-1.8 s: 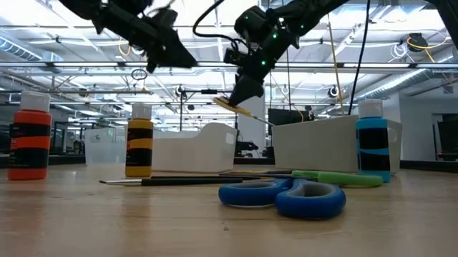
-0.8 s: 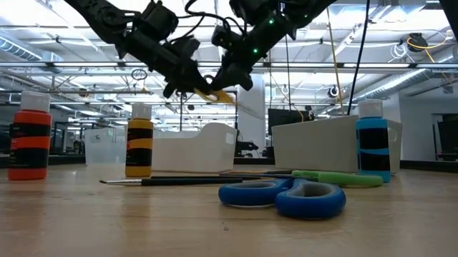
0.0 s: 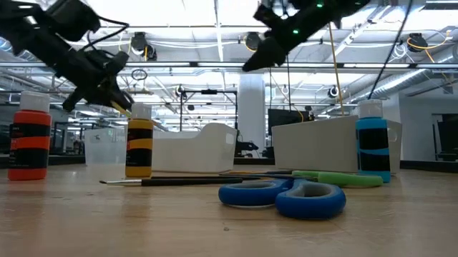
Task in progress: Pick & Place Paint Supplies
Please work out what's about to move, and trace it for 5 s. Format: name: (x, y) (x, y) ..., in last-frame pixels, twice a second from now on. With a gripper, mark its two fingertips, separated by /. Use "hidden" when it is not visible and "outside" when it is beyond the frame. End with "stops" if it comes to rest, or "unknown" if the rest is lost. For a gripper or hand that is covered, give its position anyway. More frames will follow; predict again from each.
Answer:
yellow-handled scissors: (136, 117) (119, 136) (119, 148) stops
white bin with handle slots: (335, 144) (335, 144) (335, 144) (335, 144) (334, 144) (316, 146) (297, 147) (293, 147) (287, 147) (282, 146) (284, 145)
robot's left gripper: (129, 108)/(130, 107) (111, 121)/(124, 113) (130, 81)/(146, 64) (137, 86)/(151, 67) (140, 105)/(157, 86) (146, 107)/(163, 87) stops
robot's right gripper: (242, 67)/(243, 66) (257, 56)/(259, 55) (262, 60)/(264, 62) (342, 101)/(345, 103) (416, 142)/(415, 142) (343, 126)/(343, 126) (302, 123)/(303, 123) (279, 101)/(279, 102) (248, 152)/(247, 151) (266, 190)/(263, 186) (283, 199)/(282, 198)

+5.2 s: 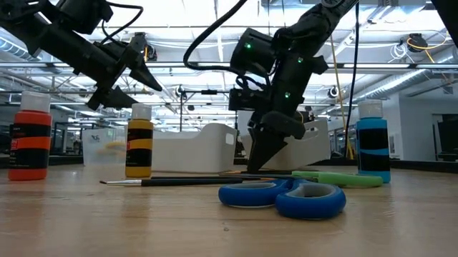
white bin with handle slots: (286, 145) (301, 148) (302, 148) (306, 149) (312, 149) stops
orange-tipped paintbrush: (265, 171) (265, 171) (265, 171) (265, 171) (264, 161) (257, 135) (251, 109) (260, 96) (292, 106) hidden hidden
robot's right gripper: (285, 200)/(285, 200) (281, 180)/(281, 180) (266, 143)/(266, 143) (239, 159)/(239, 155) (239, 185)/(238, 181) (248, 194)/(248, 194) (235, 159)/(235, 159) (230, 54)/(230, 54) (270, 103)/(270, 103) (271, 87)/(277, 90) (252, 107)/(251, 110)

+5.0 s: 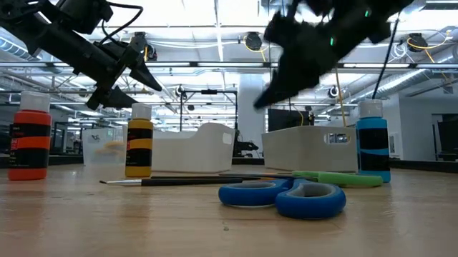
black paintbrush: (293, 175) (293, 175) (293, 175) (292, 145) (303, 173) stops
thin dark paintbrush: (212, 178) (212, 178) (212, 178) (212, 178) (212, 178) (212, 178) (212, 178) (212, 176) (212, 173) (210, 176) (219, 168)
robot's right gripper: (252, 107)/(251, 110) (254, 180)/(254, 175) (273, 195)/(273, 195) (238, 116)/(238, 116) (265, 35)/(265, 35) (289, 53)/(289, 53) (251, 110)/(252, 115) (254, 169)/(250, 168) (263, 193)/(259, 190) (272, 219)/(272, 218) (235, 136)/(235, 136)

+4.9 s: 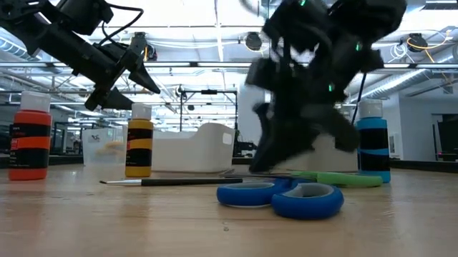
blue paint bottle: (373, 142) (373, 142) (373, 142) (373, 142) (373, 142) (373, 142) (374, 142) (349, 124) (306, 96) (279, 77) (277, 70)
thin dark paintbrush: (210, 171) (254, 152) (297, 133) hidden hidden hidden hidden hidden hidden hidden hidden
robot's left gripper: (143, 109)/(161, 91) (143, 109)/(161, 91) (144, 109)/(161, 90) (144, 109)/(162, 90) (139, 116)/(157, 99) (146, 108)/(162, 89) (156, 91)/(169, 68) (156, 91)/(169, 68) (190, 66)/(193, 33) (262, 45)/(277, 17) (279, 59)/(294, 39)
robot's right gripper: (245, 166)/(245, 166) (247, 74)/(247, 74) (314, 114)/(314, 114) (310, 120)/(315, 122) (353, 82)/(345, 94) (402, 152)/(385, 157) (390, 165)/(365, 165) (369, 146)/(357, 146) (283, 51)/(281, 55) (267, 86)/(266, 89) (269, 83)/(267, 86)

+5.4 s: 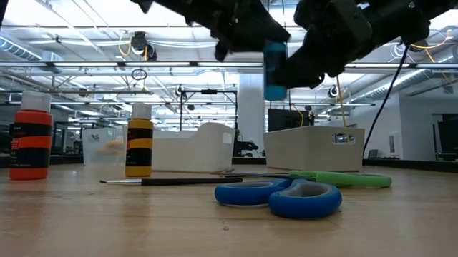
blue paint bottle: (276, 65) (212, 99) (161, 130) (166, 142) stops
black paintbrush: (303, 173) (303, 173) (303, 173) (303, 173) (303, 173) (303, 173) (304, 171) (306, 160) (304, 141) (279, 79) hidden
robot's left gripper: (280, 41)/(286, 32) (194, 66)/(199, 61) (165, 113)/(171, 110) (173, 129)/(178, 129) (168, 127)/(184, 124) (170, 102)/(187, 91) (171, 90)/(186, 77) stops
robot's right gripper: (269, 80)/(267, 87) (290, 72)/(286, 87) (288, 65)/(284, 80) (288, 65)/(284, 80) (289, 67)/(285, 81) (319, 134)/(310, 135) (321, 194)/(311, 187) (347, 210)/(346, 210) (323, 147)/(323, 147) (302, 88)/(302, 88) (321, 125)/(321, 125)

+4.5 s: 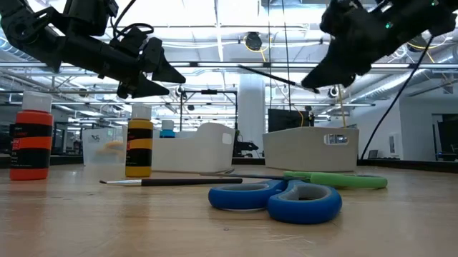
black paintbrush with silver ferrule: (172, 182) (172, 182) (172, 182) (172, 182) (172, 182) (172, 182) (172, 182) (172, 182) (164, 181) (156, 179) (155, 178)
robot's left gripper: (171, 91)/(186, 79) (171, 91)/(186, 79) (170, 93)/(185, 81) (170, 97)/(185, 84) (170, 97)/(185, 84) (187, 81)/(194, 59) (176, 70)/(177, 51) (138, 135)/(136, 129) (112, 169)/(112, 169) (107, 191)/(107, 191) (152, 140)/(152, 140)
robot's right gripper: (300, 86)/(300, 86) (322, 125)/(322, 125) (310, 102)/(312, 106) (304, 53)/(299, 61) (302, 58)/(298, 65) (302, 58)/(298, 65) (302, 58)/(298, 65) (300, 53)/(296, 60) (297, 45)/(294, 51) (297, 45)/(293, 51) (288, 56)/(284, 61)

